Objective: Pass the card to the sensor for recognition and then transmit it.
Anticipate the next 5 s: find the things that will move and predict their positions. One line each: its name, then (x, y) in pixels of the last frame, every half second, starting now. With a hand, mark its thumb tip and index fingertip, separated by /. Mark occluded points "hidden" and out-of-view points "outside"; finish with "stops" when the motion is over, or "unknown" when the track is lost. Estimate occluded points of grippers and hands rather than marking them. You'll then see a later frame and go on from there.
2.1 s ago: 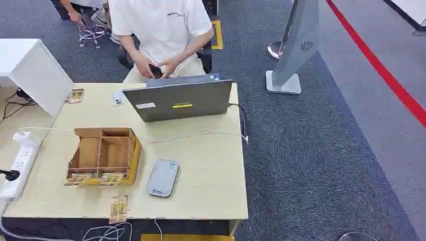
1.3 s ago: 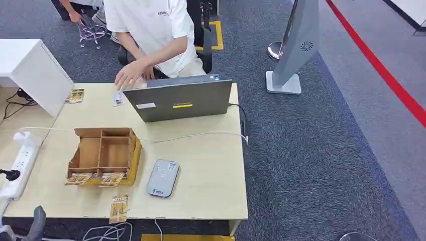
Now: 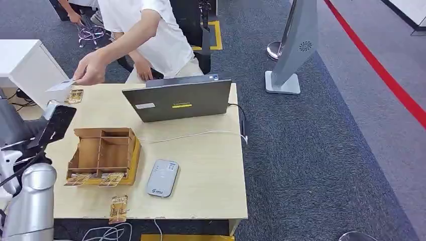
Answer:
white ID card: (61, 86) (52, 76) (61, 67) (69, 68) (102, 105) (146, 133) (156, 151) (161, 164) (147, 139) (108, 75) (78, 50)
black smartphone: (156, 73) (155, 73) (155, 73) (154, 73) (158, 68) (168, 70) (166, 70) (165, 72) (163, 73) (159, 73) (159, 72)
robot hand: (52, 102)/(1, 83) (57, 78)/(22, 38) (61, 69)/(53, 61) (69, 70)/(63, 63) (104, 107)/(100, 101) (146, 134)/(144, 127) (159, 153)/(158, 145) (164, 165)/(164, 158) (149, 142)/(148, 134) (108, 80)/(105, 72) (76, 55)/(72, 45)
human hand on the left: (151, 72)/(152, 80) (150, 73)/(151, 80) (150, 73)/(151, 80) (150, 71)/(147, 81) (156, 64)/(158, 73) (159, 63)/(162, 73) (162, 63)/(159, 73) (160, 64)/(159, 74) (160, 67)/(156, 75) (154, 68)/(151, 73) (137, 67)/(129, 69)
human hand on the right: (73, 83)/(72, 79) (65, 75)/(61, 71) (65, 70)/(71, 61) (149, 72)/(152, 78) (162, 65)/(162, 75) (175, 73)/(178, 77) (174, 70)/(176, 77) (172, 69)/(173, 76) (168, 69)/(170, 76) (164, 71)/(166, 77) (165, 72)/(166, 77)

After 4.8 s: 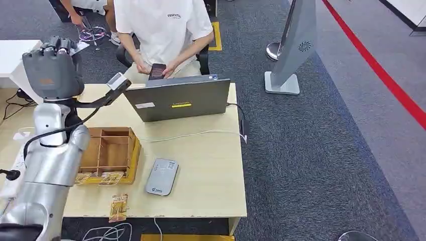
white ID card: (78, 48) (78, 54) (82, 63) (118, 92) (119, 93) (122, 93) (120, 91) (120, 91) (123, 95) stops
black smartphone: (157, 73) (163, 70) (168, 69) stops
robot hand: (76, 53)/(73, 45) (75, 58)/(70, 45) (84, 73)/(67, 30) (93, 82)/(75, 39) (131, 132)/(130, 99) (132, 191)/(144, 167) (125, 204)/(139, 177) (113, 198)/(122, 167) (112, 194)/(119, 163) (114, 187)/(117, 171) (114, 182)/(115, 174)
human hand on the left: (150, 67)/(148, 73) (117, 68)/(100, 63) (91, 66)/(79, 62) (121, 87)/(116, 96) (120, 90)/(114, 95) (118, 92)/(116, 97) (115, 90)/(112, 96) (115, 90)/(112, 95) (119, 94)/(116, 98) stops
human hand on the right: (163, 73)/(164, 78) (169, 70)/(169, 76) (174, 69)/(175, 75) (175, 67)/(177, 74) (170, 65)/(177, 73) (177, 67)/(178, 73) stops
background person's hand: (85, 23)/(84, 29) (84, 22)/(82, 28) (83, 21)/(81, 27) (84, 21)/(83, 27) (85, 20)/(83, 26) (97, 1)/(92, 3) outside outside outside outside outside

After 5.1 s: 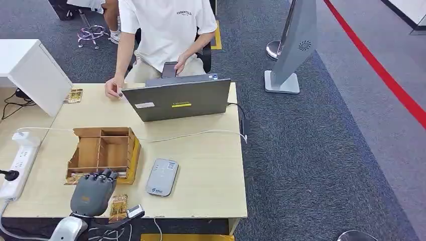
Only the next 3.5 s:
white ID card: (125, 96) (125, 96) (126, 96) (127, 97) (126, 108) stops
gold hotel key card: (111, 178) (111, 178) (111, 154) (101, 127) hidden hidden hidden (102, 100)
robot hand: (114, 182)/(115, 174) (114, 181)/(115, 173) (114, 162)/(114, 156) (109, 129)/(109, 123) (75, 58)/(72, 48) (84, 67)/(80, 46) (94, 76)/(88, 44) (101, 83)/(95, 43)
human hand on the left: (120, 92)/(119, 97) (120, 92)/(118, 97) (120, 92)/(119, 97) (122, 92)/(121, 97) (112, 91)/(102, 97) (110, 93)/(101, 99) (109, 95)/(100, 101) (108, 97)/(100, 102)

